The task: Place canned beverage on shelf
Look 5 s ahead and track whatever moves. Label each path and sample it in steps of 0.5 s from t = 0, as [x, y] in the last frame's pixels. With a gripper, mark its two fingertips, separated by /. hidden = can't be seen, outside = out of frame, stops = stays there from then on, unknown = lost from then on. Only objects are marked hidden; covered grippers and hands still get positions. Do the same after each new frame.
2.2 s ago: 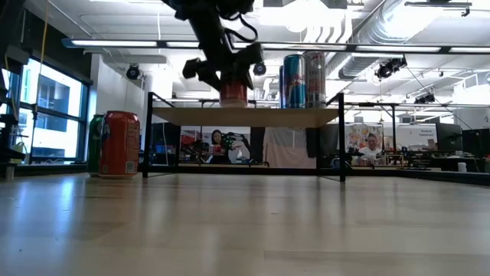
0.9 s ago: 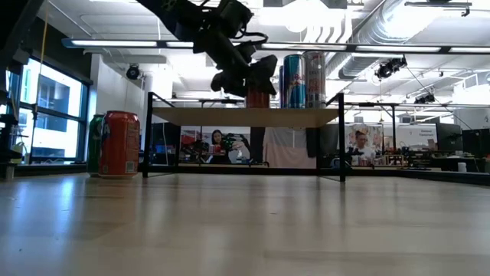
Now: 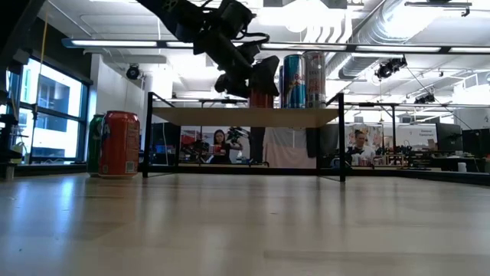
robot's left gripper: [257, 98]/[274, 94] [253, 100]/[271, 95] [256, 100]/[274, 95] [256, 99]/[276, 93] [246, 98]/[266, 94] [236, 101]/[254, 95] [244, 85]/[259, 77] [249, 89]/[250, 88] [248, 95]/[248, 95] [247, 84]/[247, 84] outside

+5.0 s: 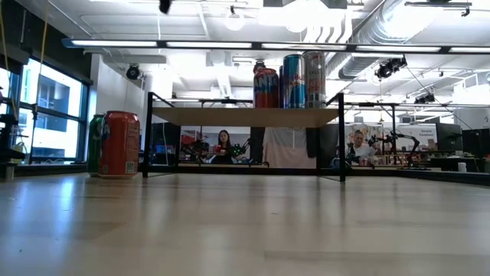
robot's left gripper: outside outside outside outside outside outside [152, 20]/[159, 1] [162, 31]/[170, 15] [127, 71]/[136, 61] [122, 92]/[132, 92] [114, 113]/[112, 116]

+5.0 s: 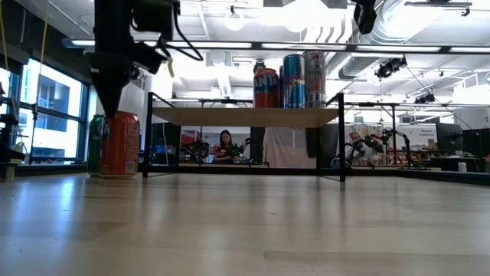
orange Fanta can: [119, 144] [119, 144] [119, 144] [118, 143] [140, 98] [176, 32] [205, 53] [209, 63] [209, 59] [210, 51] [211, 50]
robot's left gripper: [114, 113]/[112, 116] [127, 121]/[123, 124] [128, 125]/[117, 126] [123, 134]/[117, 135] [115, 102]/[113, 95] [172, 15]/[177, 4] [203, 54]/[208, 51] [204, 57]/[208, 54] [203, 52]/[208, 46] [204, 48]/[208, 40] [203, 48]/[208, 41]
robot's right gripper: outside outside outside outside outside outside outside outside outside outside [236, 33]/[248, 47]

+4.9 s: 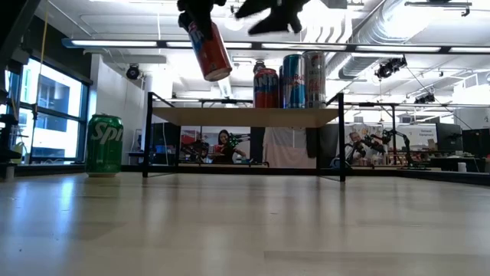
orange Fanta can: [211, 51] [211, 48] [218, 43] [224, 39] [226, 38] [234, 37] [250, 44] [247, 48] [221, 56] [205, 66] [206, 80]
robot's left gripper: [203, 48]/[208, 41] [205, 47]/[209, 38] [212, 43]/[215, 32] [220, 39]/[222, 27] [224, 38]/[227, 25] [222, 39]/[226, 26] [206, 4]/outside outside outside outside outside
robot's right gripper: [239, 17]/[249, 32] [220, 47]/[238, 58] [219, 45]/[236, 55] [214, 41]/[229, 53] [215, 41]/[228, 53] [224, 39]/[236, 50] [244, 46]/[253, 57] [242, 38]/[253, 59] [204, 52]/[225, 63] [191, 70]/[214, 76] [195, 86]/[217, 91]

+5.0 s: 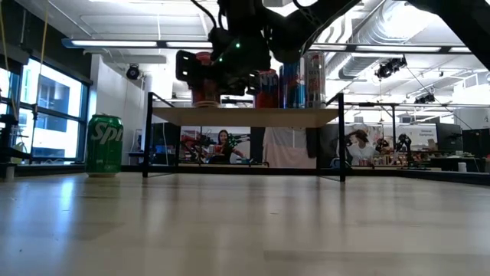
robot's left gripper: outside outside outside outside outside outside outside outside outside [187, 17]/[201, 4] [196, 56]/[210, 48]
robot's right gripper: [195, 86]/[217, 91] [193, 90]/[221, 94] [193, 91]/[221, 95] [191, 87]/[219, 91] [198, 81]/[227, 82] [205, 71]/[234, 72] [255, 80]/[280, 76] [300, 5]/[308, 41] outside/[330, 12] outside/[328, 15] outside/[328, 22]

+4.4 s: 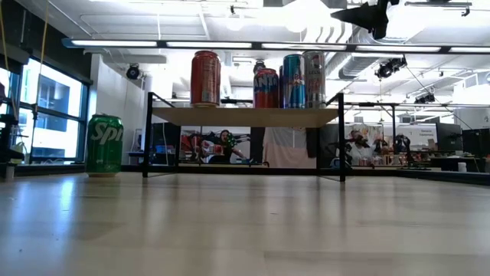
orange Fanta can: [205, 79] [207, 78] [208, 77] [209, 77] [209, 77] [208, 78] [207, 78] [207, 78] [207, 78] [211, 79] [221, 77]
robot's left gripper: outside [195, 55]/[210, 48] [197, 67]/[212, 59] [206, 67]/[221, 57] [203, 67]/[218, 59] [196, 64]/[211, 58] [197, 40]/[207, 29] [201, 35]/[201, 21] [204, 55]/[202, 46] [210, 70]/[207, 61] [211, 73]/[210, 65]
robot's right gripper: outside/[329, 14] outside/[328, 22] outside/[329, 27] outside/[330, 28] outside/[330, 28] outside/[330, 28] outside/[330, 29] outside/[330, 29] outside/[330, 29] outside/[330, 30] outside/[332, 35]

